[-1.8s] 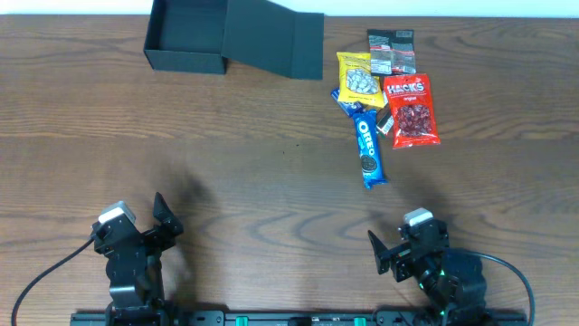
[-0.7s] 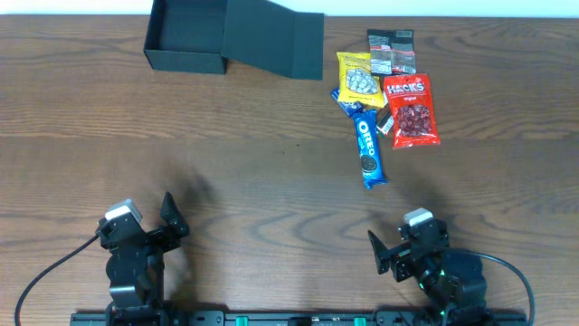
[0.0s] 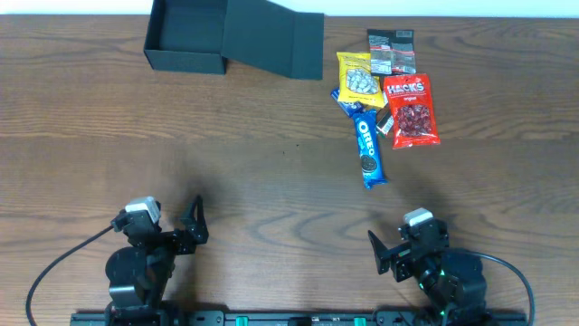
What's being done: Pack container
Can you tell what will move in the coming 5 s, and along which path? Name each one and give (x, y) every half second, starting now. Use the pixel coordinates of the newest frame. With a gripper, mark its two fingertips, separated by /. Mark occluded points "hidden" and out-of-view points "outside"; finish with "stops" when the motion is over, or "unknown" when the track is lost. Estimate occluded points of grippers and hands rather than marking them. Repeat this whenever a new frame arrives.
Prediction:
black box with hinged lid: (232, 36) (232, 36) (232, 36) (231, 36) (228, 49) (223, 70) (223, 88) (223, 92) (223, 92) (223, 92) (218, 95)
robot's left gripper: (159, 202)/(197, 198) (151, 131)/(194, 126) (160, 41)/(196, 26) (171, 34)/(205, 25) (167, 55)/(204, 56) (160, 92)/(198, 95) (165, 120)/(202, 120) (132, 41)/(178, 47) (80, 19)/(128, 25) (115, 63)/(154, 66) (131, 78)/(135, 78)

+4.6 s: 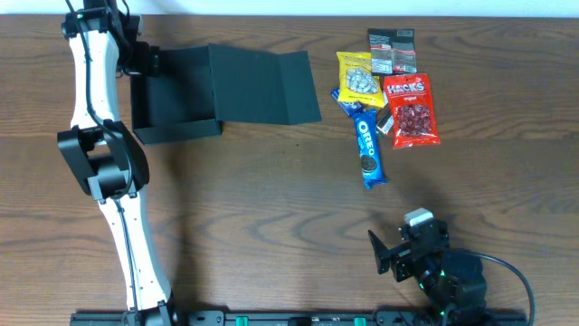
black box with hinged lid: (223, 92) (216, 96) (209, 99) (207, 114) (209, 127) (242, 112) (255, 101) (265, 105) (271, 108) stops
robot's left gripper: (118, 67)/(156, 69) (132, 80)/(133, 80) (124, 109)/(125, 108) (107, 114)/(108, 113) (133, 156)/(134, 156) (181, 158)/(182, 157) (222, 161)/(222, 160) (239, 171)/(244, 148) (221, 113)/(261, 100) (210, 125)/(243, 146) (214, 142)/(223, 146)

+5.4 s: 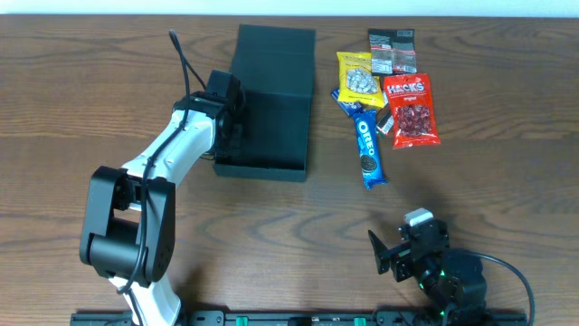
blue Oreo pack: (369, 149) (369, 149) (369, 149) (369, 149) (369, 149) (369, 149) (369, 149) (369, 149) (366, 150) (364, 142) (351, 134)
robot's left gripper: (221, 145)/(221, 146) (210, 150)/(238, 150) (194, 130)/(238, 129) (176, 122)/(226, 130) (175, 89)/(227, 98) (174, 79)/(223, 88) (175, 93)/(223, 100) (170, 91)/(219, 97) (147, 89)/(196, 91) (145, 86)/(194, 89) (137, 83)/(187, 87)
robot's right gripper: (371, 234)/(412, 215) (371, 234)/(412, 215) (371, 234)/(412, 215) (359, 226)/(393, 211) (353, 214)/(369, 211) (350, 165)/(388, 176) (354, 148)/(394, 150) (358, 148)/(386, 148) (353, 150)/(376, 149) (358, 152)/(373, 151) (337, 102)/(354, 101)

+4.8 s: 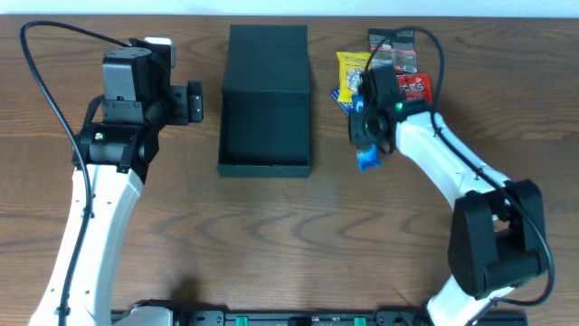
blue Oreo pack: (364, 133) (332, 134) (301, 135) (289, 136) (291, 137) (293, 137) (299, 137) stops
robot's left gripper: (145, 83)/(194, 87) (94, 89)/(145, 86) (86, 91)/(137, 86) (89, 90)/(140, 86) (89, 90)/(140, 86) (96, 91)/(145, 88) (96, 92)/(145, 88) (97, 91)/(146, 88) (105, 94)/(153, 91) (120, 95)/(165, 90) (131, 95)/(175, 91)
robot's right gripper: (356, 129)/(372, 128) (290, 99)/(307, 97) (274, 128)/(290, 127) (283, 130)/(300, 130) (272, 108)/(300, 107) (275, 125)/(275, 125) (288, 132)/(288, 132) (279, 117)/(279, 117) (371, 68)/(371, 68) (417, 61)/(421, 61) (402, 36)/(402, 36)

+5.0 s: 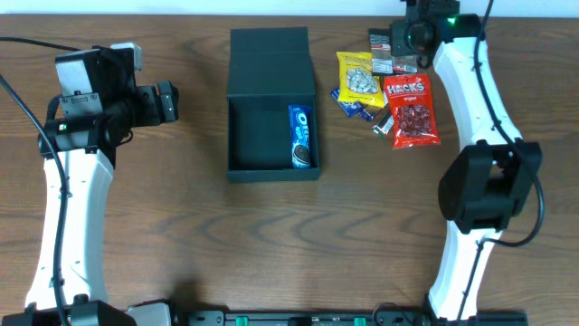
black and silver snack packet: (392, 52) (392, 52) (392, 52) (392, 52) (392, 52) hidden (274, 42) (279, 136) (269, 137) (264, 137) (263, 137)
robot's left gripper: (131, 95)/(175, 91) (131, 95)/(175, 91) (129, 95)/(173, 91) (128, 95)/(172, 91) (128, 95)/(172, 91) (128, 94)/(172, 91) (124, 96)/(170, 93) (113, 98)/(158, 93) stops
robot's right gripper: (402, 36)/(402, 36) (367, 47)/(399, 43) (367, 60)/(399, 56) (378, 63)/(390, 62) (385, 62)/(385, 62) (390, 7)/(390, 7) (282, 51)/(282, 51) (264, 121)/(264, 121) (269, 128)/(269, 128) (261, 131)/(261, 131) (235, 130)/(278, 122)

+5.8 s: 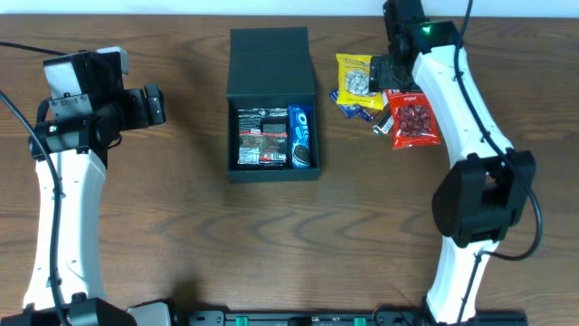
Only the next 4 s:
red Hacks candy bag: (412, 110) (415, 111) (419, 111) (423, 112) (426, 112) (425, 111) (424, 109) (350, 85) (294, 114)
robot's left gripper: (115, 100)/(160, 95) (116, 101)/(161, 96) (116, 101)/(161, 96) (116, 101)/(161, 96) (115, 101)/(161, 96) (115, 100)/(160, 95) (115, 100)/(160, 95) (111, 101)/(157, 95) (102, 100)/(149, 94)
robot's right gripper: (383, 84)/(428, 85) (385, 108)/(427, 102) (412, 107)/(424, 105) (408, 112)/(431, 108) (414, 111)/(435, 111) (422, 114)/(422, 114) (423, 109)/(423, 109) (360, 68)/(360, 68) (274, 120)/(274, 120)

